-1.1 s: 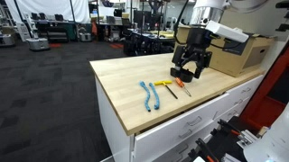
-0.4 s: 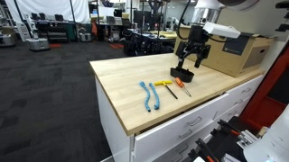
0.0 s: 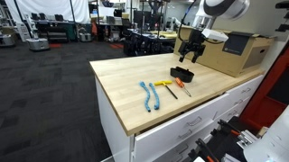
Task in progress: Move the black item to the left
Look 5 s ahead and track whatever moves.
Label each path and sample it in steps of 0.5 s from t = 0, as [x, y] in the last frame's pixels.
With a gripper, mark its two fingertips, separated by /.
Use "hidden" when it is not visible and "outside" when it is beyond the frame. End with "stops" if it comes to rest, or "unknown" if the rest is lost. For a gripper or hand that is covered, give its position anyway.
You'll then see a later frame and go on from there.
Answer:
black plastic container: [182, 75] [182, 75] [182, 75] [182, 75] [181, 73] [176, 70] [168, 67] [156, 73] [145, 85] [137, 95] [135, 96]
gripper: [192, 62]/[181, 62] [189, 65]/[181, 66] [184, 71]/[176, 73] [182, 75]/[176, 76] [178, 74]/[177, 74] [175, 66]/[174, 66] [165, 62]/[164, 62] [149, 70]/[148, 70] [135, 84]/[134, 84] [128, 93]/[127, 94] [127, 94]/[122, 95]

